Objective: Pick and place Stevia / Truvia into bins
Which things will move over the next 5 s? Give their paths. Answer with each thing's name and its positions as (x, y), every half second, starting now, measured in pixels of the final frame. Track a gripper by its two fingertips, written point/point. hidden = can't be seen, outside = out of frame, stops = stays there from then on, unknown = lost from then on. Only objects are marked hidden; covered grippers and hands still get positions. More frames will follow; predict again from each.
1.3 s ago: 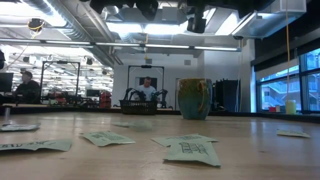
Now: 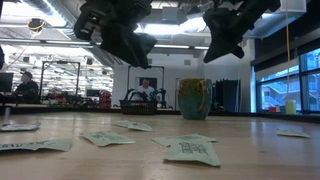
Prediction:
green sweetener packet: (140, 127) (143, 127) (146, 127) (150, 122) (158, 96) (152, 95) (143, 100) hidden hidden hidden hidden
robot's left gripper: (144, 66)/(136, 64) (138, 109)/(131, 109) (140, 118)/(132, 119) (139, 129)/(136, 130) (150, 97)/(150, 97) (153, 65)/(153, 65) (146, 86)/(146, 86) (141, 100)/(141, 100) (150, 84)/(152, 83) (152, 66)/(150, 64) (134, 97)/(130, 97)
robot's right gripper: (204, 62)/(204, 62) (207, 64)/(207, 64) (207, 64)/(207, 64) (207, 64)/(207, 64) (209, 65)/(209, 65) (210, 66)/(210, 66) (209, 65)/(210, 66) (217, 44)/(218, 44) (224, 28)/(224, 29) (223, 30)/(223, 30) (219, 31)/(220, 31)

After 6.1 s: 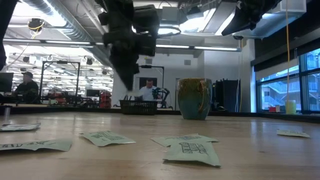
green sweetener packet: (134, 93) (139, 84) (142, 78) hidden hidden hidden hidden hidden hidden hidden hidden
robot's left gripper: (129, 88)/(129, 88) (141, 64)/(141, 64) (139, 89)/(139, 89) (137, 97)/(137, 97) (142, 72)/(144, 72) (110, 55)/(109, 53) (38, 63)/(34, 61) outside outside outside (78, 60)/(78, 60)

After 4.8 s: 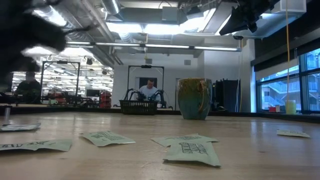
green sweetener packet: hidden (141, 55) (146, 80) (143, 94) hidden hidden hidden hidden hidden hidden hidden
green sweetener packet: (293, 134) (293, 134) (293, 134) (293, 134) (293, 134) (293, 134) (293, 134) (293, 134) (293, 134) (291, 131) (281, 106)
robot's left gripper: outside (135, 47)/(135, 47) (148, 79)/(148, 79) (145, 97)/(145, 97) (143, 96)/(145, 96) (152, 54)/(153, 53) (153, 31)/(153, 28) (151, 33)/(151, 29) stops
robot's right gripper: (219, 34)/(220, 34) (219, 34)/(220, 34) (220, 34)/(220, 34) (219, 34)/(220, 34) (219, 34)/(220, 34) (220, 32)/(220, 33) (240, 54)/(240, 55) (267, 91)/(264, 94) (286, 128)/(286, 128) (294, 141)/(294, 140) (291, 123)/(291, 123)

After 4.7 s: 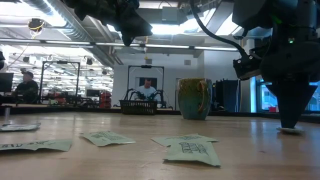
green sweetener packet: (290, 130) (274, 90) (201, 27) (173, 31) (166, 31) (159, 31) (153, 43) (147, 64) (142, 85) (141, 94) (141, 100)
robot's left gripper: (151, 33)/(151, 30) (151, 34)/(151, 30) (152, 34)/(153, 29) (156, 27)/(157, 22) (155, 33)/(157, 22) (154, 36)/(157, 27) (153, 37)/(153, 37) (139, 59)/(139, 59) (138, 88)/(138, 87) (141, 99)/(142, 99) (137, 94)/(140, 93)
robot's right gripper: (294, 140)/(294, 139) (270, 93)/(270, 93) (201, 30)/(201, 30) (173, 32)/(173, 32) (165, 31)/(165, 31) (159, 26)/(159, 26) (160, 27)/(161, 27) (200, 24)/(202, 27) (213, 29)/(216, 34) (215, 29)/(217, 34) (217, 27)/(218, 32)

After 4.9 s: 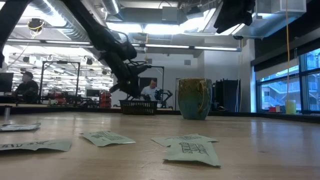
green sweetener packet: hidden hidden hidden hidden hidden hidden (259, 44) (206, 32) (184, 23) (182, 22) (180, 23)
robot's left gripper: (138, 98)/(140, 97) (148, 65)/(150, 63) (159, 47)/(160, 44) (161, 43)/(162, 40) (161, 42)/(161, 40) (161, 42)/(161, 40) (163, 40)/(163, 38) (174, 24)/(175, 20) (172, 30)/(175, 22) (176, 23)/(180, 14) (176, 29)/(179, 23)
robot's right gripper: (215, 28)/(218, 33) (240, 11)/(235, 21) (307, 73)/(296, 77) outside outside outside (271, 63)/(271, 64) (198, 27)/(198, 27) (184, 20)/(184, 20) (181, 17)/(181, 17) (180, 15)/(180, 15)

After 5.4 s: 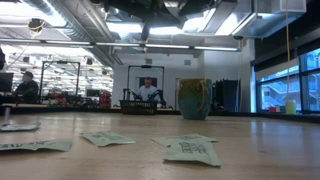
green sweetener packet: (181, 23) (163, 50) (152, 76) (143, 97) (141, 100) stops
green sweetener packet: (19, 127) (19, 127) (19, 127) (19, 127) (19, 127) (19, 127) (19, 127) (19, 127) (19, 127) (27, 120) (47, 102)
robot's left gripper: (178, 25)/(178, 24) (161, 50)/(161, 50) (148, 81)/(148, 80) (142, 96)/(142, 96) (138, 98)/(139, 97) (138, 62)/(139, 60) (115, 34)/(113, 29) (69, 59)/(63, 56) (53, 96)/(38, 94) (25, 131)/(12, 131) (26, 117)/(25, 117)
robot's right gripper: (180, 15)/(180, 15) (212, 24)/(216, 24) (214, 25)/(218, 26) (211, 31)/(215, 31) stops

